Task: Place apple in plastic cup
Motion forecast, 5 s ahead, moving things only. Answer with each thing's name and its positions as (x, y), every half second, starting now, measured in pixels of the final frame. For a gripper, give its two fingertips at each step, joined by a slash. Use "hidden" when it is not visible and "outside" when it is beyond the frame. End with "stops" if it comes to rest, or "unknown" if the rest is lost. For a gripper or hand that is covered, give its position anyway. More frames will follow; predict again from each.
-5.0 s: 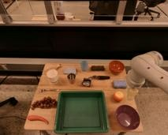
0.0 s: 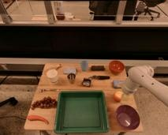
red-yellow apple: (118, 96) (118, 96) (118, 95) (117, 94) (117, 94) (116, 93) (116, 92) (115, 92) (115, 91) (115, 90) (114, 90)
robot's right gripper: (122, 104)/(117, 87) (121, 104)/(117, 87) (120, 103)/(116, 86) (120, 103)/(116, 87) (120, 103)/(116, 87) (120, 104)/(116, 88) (119, 105)/(116, 89) (119, 105)/(116, 90) (119, 104)/(116, 91) (117, 98)/(116, 91) (113, 91)/(113, 90)

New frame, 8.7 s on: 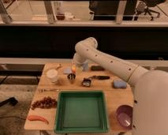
red-yellow apple: (76, 69) (68, 69) (69, 67) (72, 65) (75, 64) (76, 62) (78, 61) (80, 61) (81, 60) (82, 60) (83, 60)
robot's right gripper: (74, 69)/(74, 68) (67, 68)/(67, 67) (68, 67)/(68, 66) (71, 66)/(71, 65) (74, 64)/(74, 63) (75, 62)/(75, 61) (77, 62)/(77, 61) (79, 60)/(79, 60) (80, 60)/(80, 59) (81, 60)/(81, 60) (81, 60)/(81, 59)

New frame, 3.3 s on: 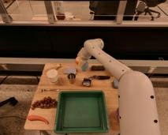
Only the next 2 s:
red-yellow apple: (80, 61) (81, 60) (82, 60) stops
robot's right gripper: (78, 61)/(78, 60) (79, 60)/(79, 59) (80, 60)/(80, 59) (81, 60)/(81, 59) (82, 60)/(82, 59)

